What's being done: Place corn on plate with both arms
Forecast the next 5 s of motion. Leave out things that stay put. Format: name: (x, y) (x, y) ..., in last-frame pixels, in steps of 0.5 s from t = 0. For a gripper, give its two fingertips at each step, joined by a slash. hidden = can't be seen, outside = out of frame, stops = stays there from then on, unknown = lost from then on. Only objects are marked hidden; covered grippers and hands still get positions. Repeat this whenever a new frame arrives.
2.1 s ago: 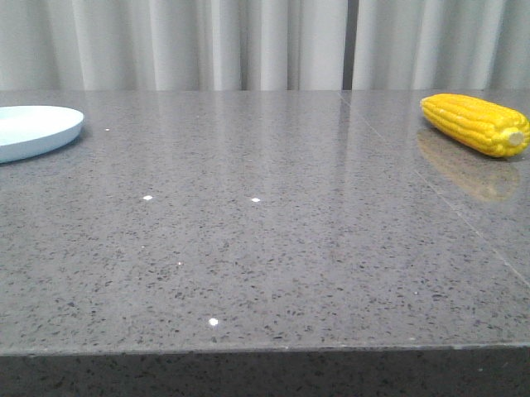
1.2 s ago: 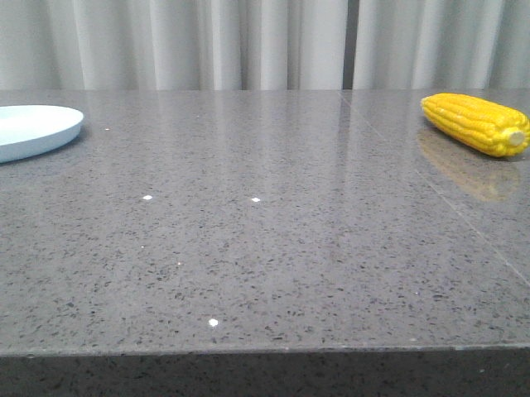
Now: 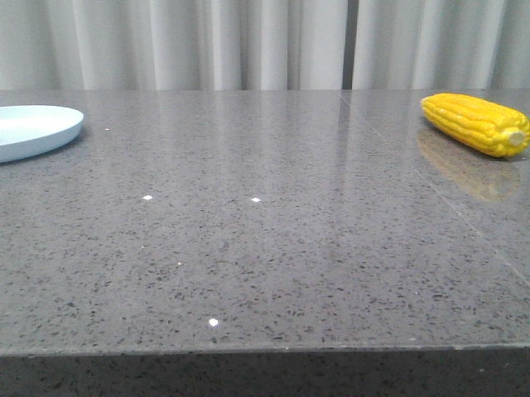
light blue plate: (0, 134) (0, 134) (0, 134) (0, 134) (5, 132) (68, 101) (150, 104) (220, 140) (241, 156) stops
robot's left gripper: outside outside outside outside outside outside (113, 60)/(114, 60) (170, 116)/(171, 116) (146, 123)/(170, 118) outside outside

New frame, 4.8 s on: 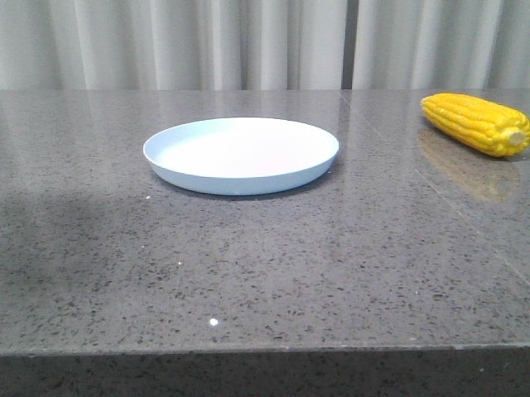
yellow corn cob: (476, 124) (476, 124) (476, 124) (477, 124) (478, 105) (443, 36) (343, 25) (289, 97) (258, 136) stops
robot's right gripper: outside outside outside (470, 92)/outside (466, 132)/(503, 134) (432, 34)/(470, 36) (294, 29)/(336, 38) (242, 133)/(282, 142) (257, 36)/(323, 50) outside outside

